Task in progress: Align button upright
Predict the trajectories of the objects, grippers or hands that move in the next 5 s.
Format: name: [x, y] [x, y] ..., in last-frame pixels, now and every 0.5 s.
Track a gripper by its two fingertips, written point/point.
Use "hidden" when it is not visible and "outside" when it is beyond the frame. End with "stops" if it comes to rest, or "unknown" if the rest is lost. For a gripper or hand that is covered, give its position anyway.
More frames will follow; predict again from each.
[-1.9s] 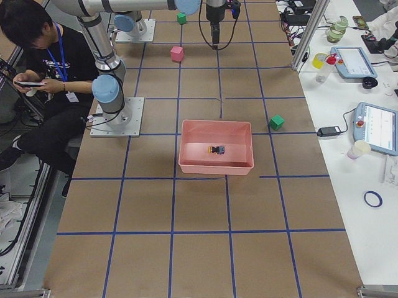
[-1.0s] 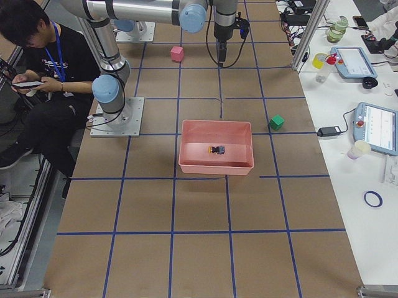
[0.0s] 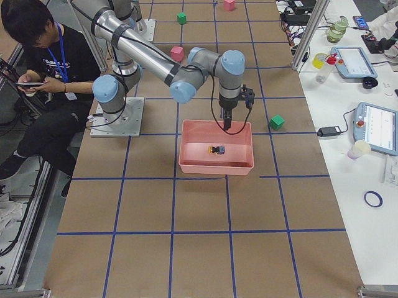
yellow-capped black push button: [216, 150] [216, 150] [216, 150] [216, 150] [216, 150] [216, 150] [217, 149] [221, 141] [228, 120] [231, 100] [227, 81]
right gripper: [226, 130]/[226, 124] [224, 143]/[224, 136] [221, 154]/[221, 147] [221, 154]/[221, 147] [221, 155]/[221, 148] [221, 156]/[221, 148] [222, 154]/[222, 148] [225, 145]/[225, 141] [233, 124]/[233, 120] [235, 104]/[235, 100] [231, 85]/[231, 81]

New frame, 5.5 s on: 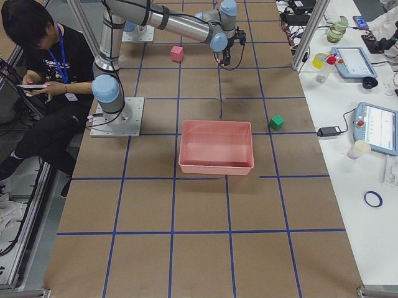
yellow-capped black push button: [223, 61] [218, 63] [214, 65] stops
right gripper: [226, 65]/[226, 61] [222, 66]/[222, 63] [218, 67]/[218, 64] [220, 66]/[220, 62] [221, 65]/[221, 61] [221, 61]/[221, 57] [220, 56]/[220, 52] [219, 51]/[219, 47] stops
left gripper: outside outside outside outside outside outside outside [213, 56]/[211, 50] [212, 62]/[212, 55] [212, 68]/[212, 61] [213, 67]/[213, 62]

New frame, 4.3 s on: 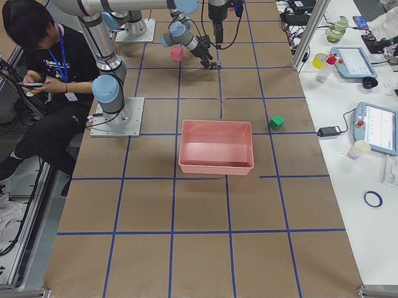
yellow-capped black push button: [214, 65] [214, 64] [215, 64] [218, 60] [223, 55] [222, 56] [219, 58] [220, 60] [220, 63] stops
left gripper: [212, 68]/[212, 61] [213, 67]/[213, 62] [214, 66]/[214, 63] [217, 61]/[218, 59] [220, 56]/[224, 53] [219, 56]/[223, 55] [216, 58]/[222, 58] [217, 56]/[226, 57] [219, 53]/[231, 55] [220, 52]/[233, 54] outside

